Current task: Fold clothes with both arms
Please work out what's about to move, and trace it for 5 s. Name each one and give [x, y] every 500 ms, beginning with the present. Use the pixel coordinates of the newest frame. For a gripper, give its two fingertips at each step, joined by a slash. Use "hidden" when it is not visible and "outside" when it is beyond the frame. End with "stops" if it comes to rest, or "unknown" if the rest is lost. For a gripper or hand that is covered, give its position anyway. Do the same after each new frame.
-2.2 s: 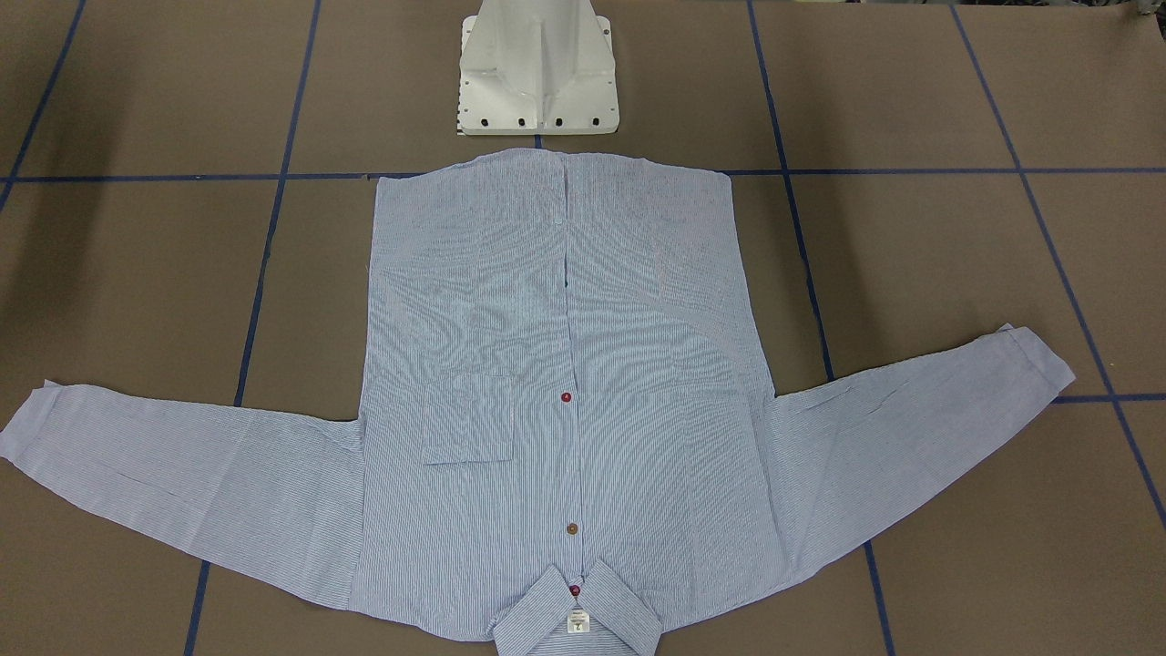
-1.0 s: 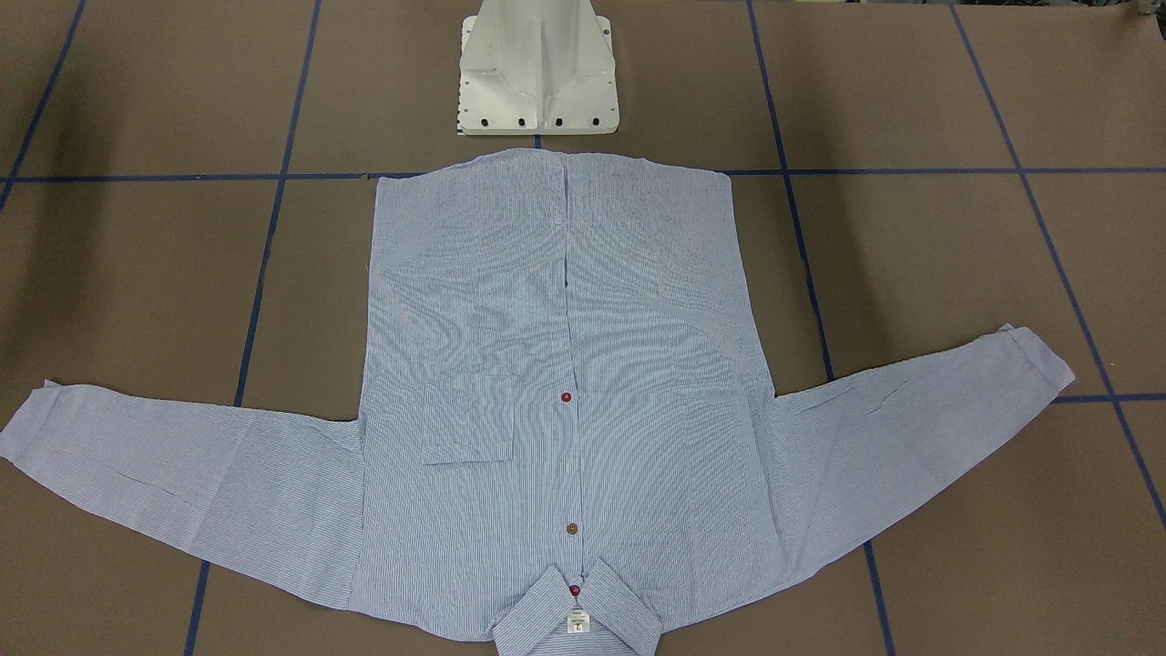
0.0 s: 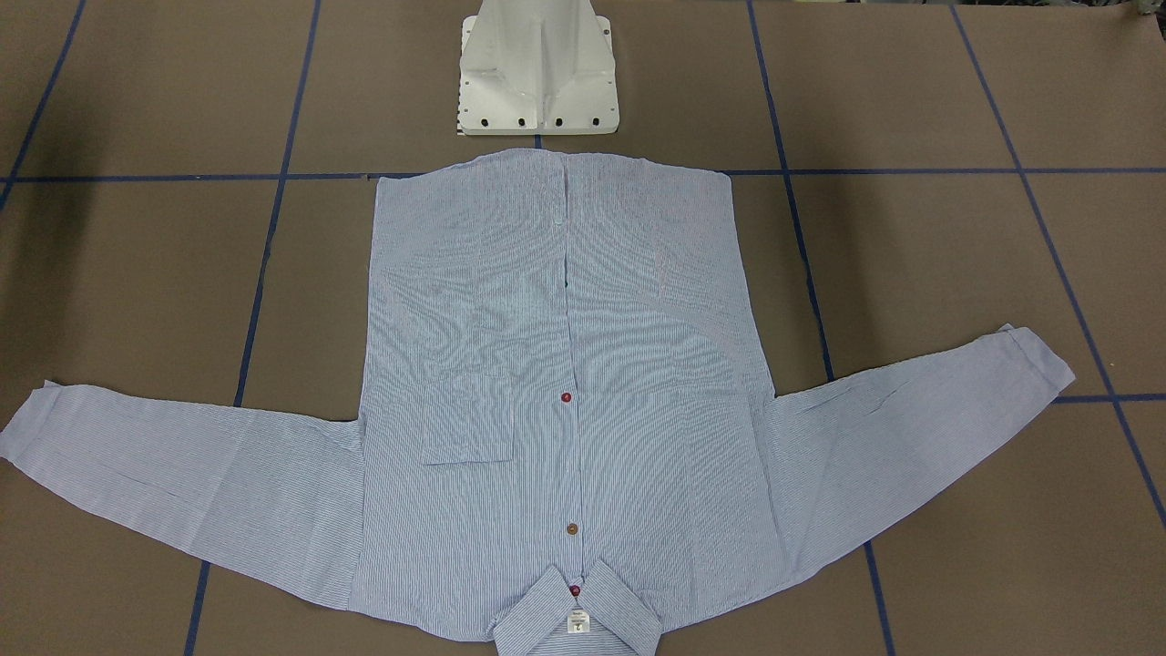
light blue striped shirt: [557, 415] [557, 415] [557, 415] [557, 415] [557, 415] [559, 415] [560, 415] [562, 415] [580, 415] [604, 411] [615, 408]
robot's right gripper: outside outside [37, 379]/outside [57, 391]/[8, 394] [58, 394]/[17, 396] [62, 394]/[26, 396] [52, 396]/[51, 396] [78, 400]/[78, 400] [266, 435]/[265, 435] [516, 421]/[516, 421] [663, 391]/[663, 391]

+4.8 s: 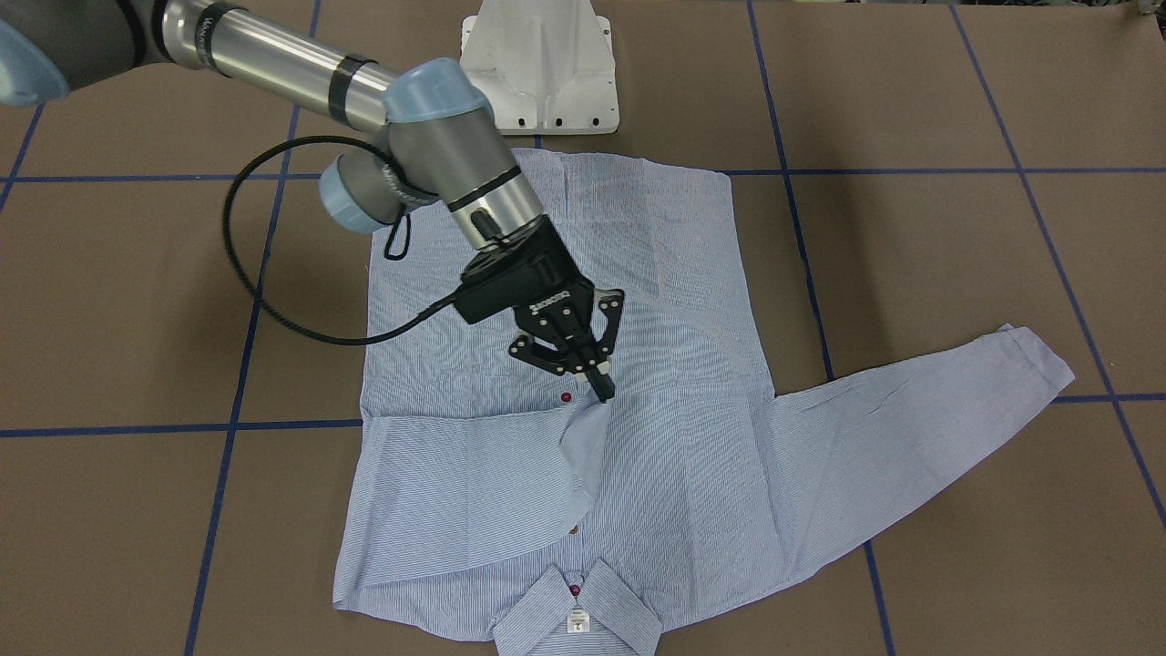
robot's left gripper: outside outside outside outside outside outside/[1150, 276] [1161, 339]/[1093, 320] [1106, 352]/[1048, 336] [1088, 344]/[1036, 329] [1043, 344]/[1002, 333] [1035, 341]/[995, 329]
robot's right gripper: [629, 396]/[629, 396] [680, 378]/[680, 379] [719, 359]/[673, 364] [645, 407]/[565, 404] [438, 409]/[343, 417] [149, 338]/[39, 362] outside outside stops

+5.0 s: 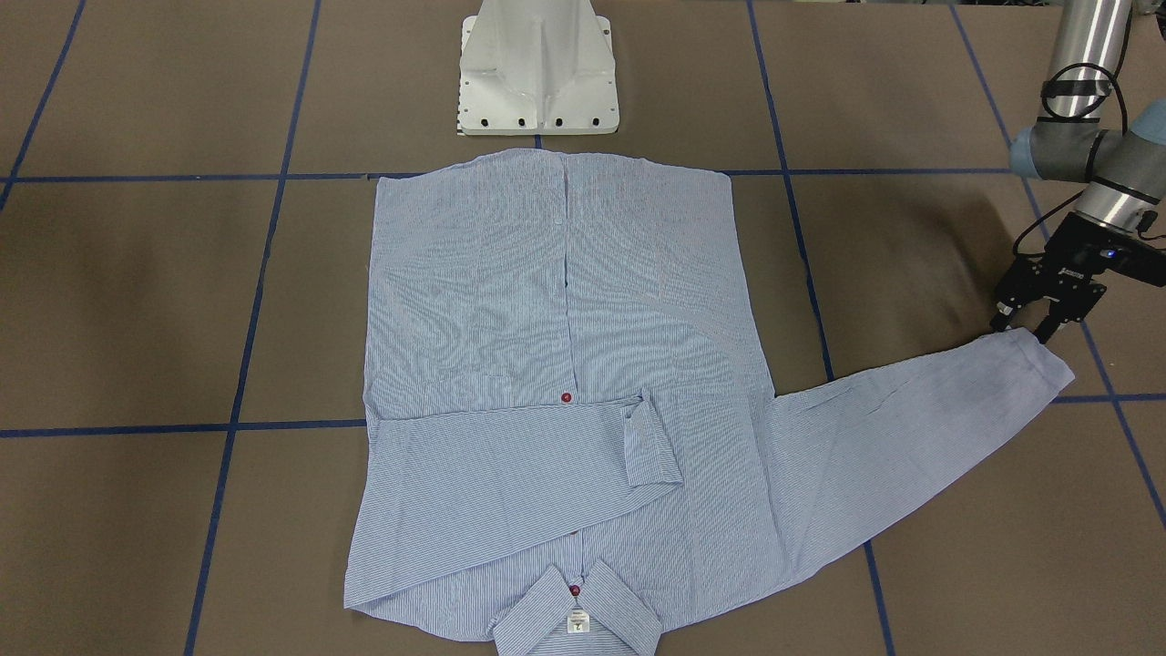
light blue striped shirt: [618, 406] [618, 406] [618, 406] [618, 406] [608, 407] [597, 408] [582, 406] [576, 404] stops
robot's left gripper: [1034, 341]/[994, 330] [1037, 338]/[998, 327] [1024, 340]/[1009, 336] [1009, 332]/[1008, 331] [962, 327]/[961, 327] [850, 362]/[850, 362] [648, 359]/[647, 359] [550, 356]/[550, 356] [516, 360]/[515, 360] [478, 326]/[461, 321] [512, 293]/[443, 269]

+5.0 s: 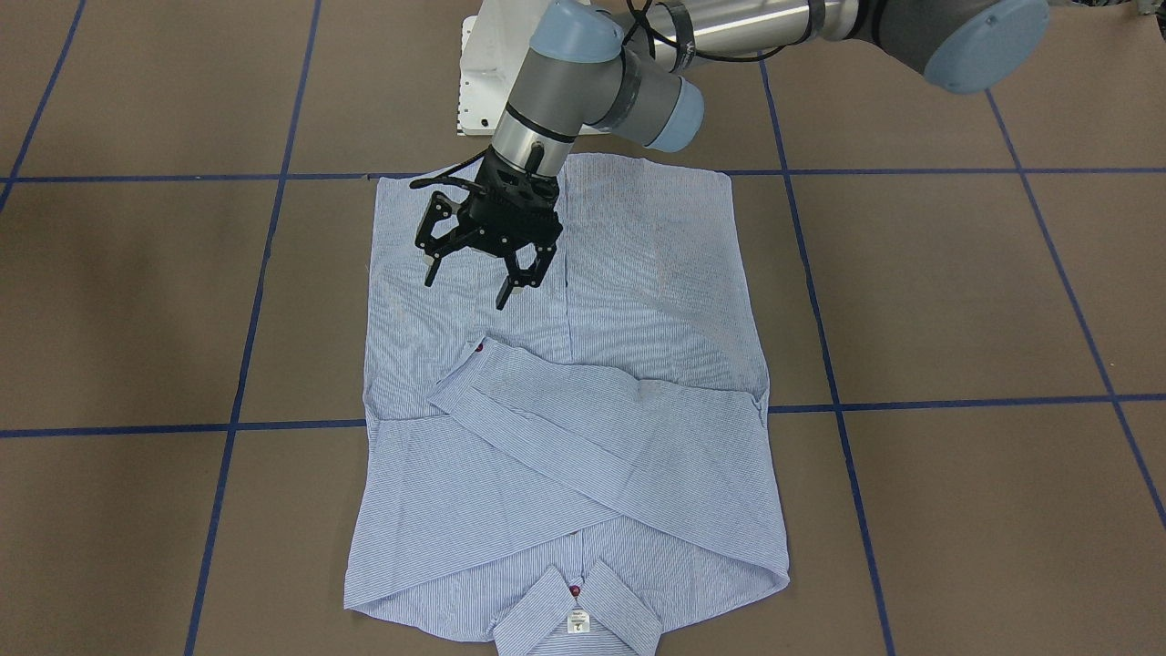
robot's left gripper: [507, 298]/[438, 274] [582, 229]/[515, 199] [650, 204]/[585, 171] [722, 186]/[661, 167] [738, 186]/[682, 178] [746, 198]/[695, 195] [729, 195]/[702, 197] [733, 190]/[706, 192] [733, 186]/[706, 187] [725, 184]/[709, 185] [719, 182]/[716, 182]
robot's right gripper: outside [117, 252]/[32, 277] [264, 174]/[192, 192] [358, 154]/[294, 166] [371, 149]/[309, 160] [372, 154]/[309, 164] stops

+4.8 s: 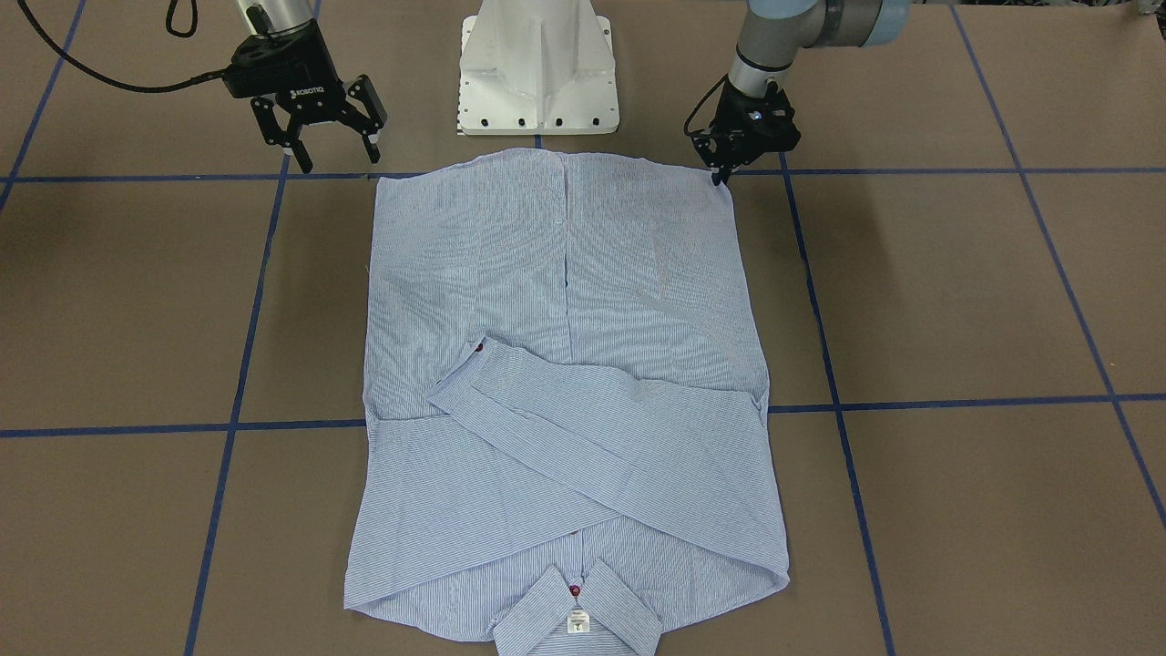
light blue striped shirt: [568, 401] [568, 400] [568, 399] [568, 399] [568, 399] [568, 399] [568, 399] [567, 393] [563, 378] [560, 362] [557, 336]
robot's left gripper: [722, 184]/[712, 184] [722, 173]/[721, 173] [720, 168]/[719, 168] [718, 167]/[716, 167] [717, 167]/[716, 167] [716, 167]/[715, 167] [716, 167]/[715, 167] [716, 167]/[715, 167] [714, 163]/[713, 163] [702, 120]/[701, 120] [729, 39]/[727, 39]
robot's right gripper: [375, 163]/[312, 173] [383, 157]/[322, 165] [395, 174]/[347, 178] [400, 193]/[364, 195] [396, 195]/[367, 196] [390, 194]/[364, 194] [391, 190]/[369, 190] [385, 188]/[379, 188] [386, 183]/[386, 183] [374, 117]/[374, 117] [337, 48]/[337, 48]

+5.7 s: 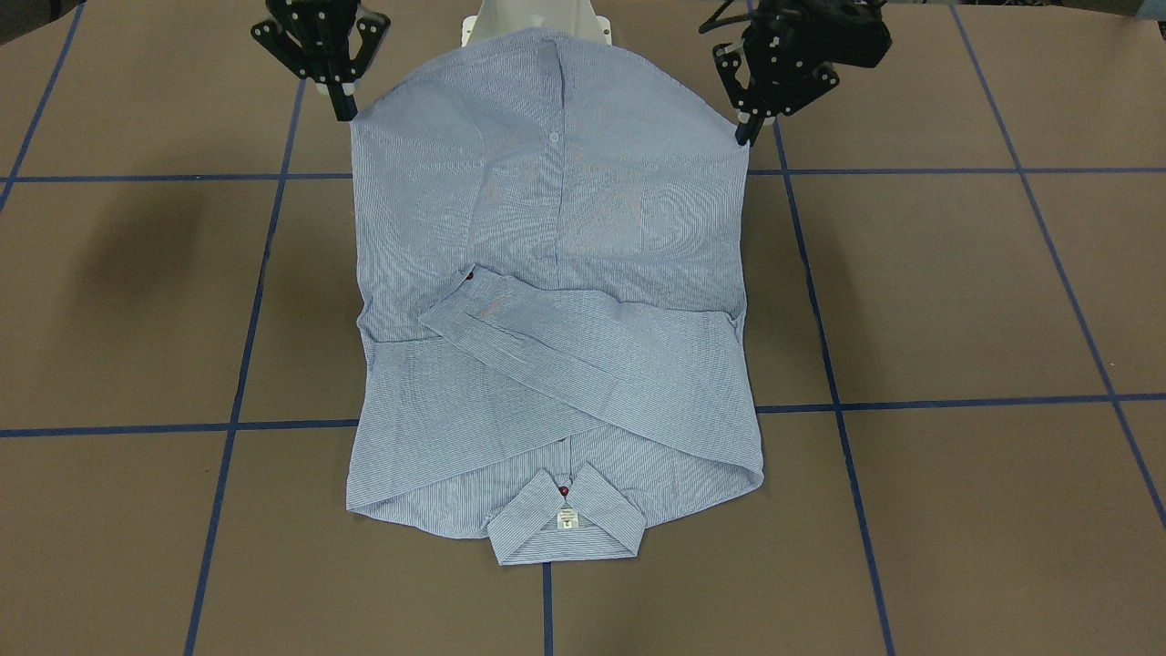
light blue striped shirt: [554, 301] [555, 351] [556, 398] [556, 401] [556, 405] [556, 408] stops
robot's left gripper: [741, 143]/[740, 143] [768, 265]/[766, 265] [756, 363]/[754, 363] [760, 426]/[758, 426] [766, 453]/[764, 453] [749, 463]/[748, 463] [759, 477]/[758, 477] [764, 482]/[762, 482] [784, 483]/[756, 478] [822, 417]/[754, 397] [780, 344]/[720, 324]
robot's right gripper: [350, 118]/[350, 118] [347, 276]/[347, 276] [342, 370]/[342, 370] [349, 436]/[349, 436] [339, 460]/[339, 460] [354, 463]/[354, 463] [355, 484]/[355, 484] [323, 508]/[323, 508] [329, 505]/[326, 505] [370, 481]/[315, 483] [379, 470]/[298, 474]

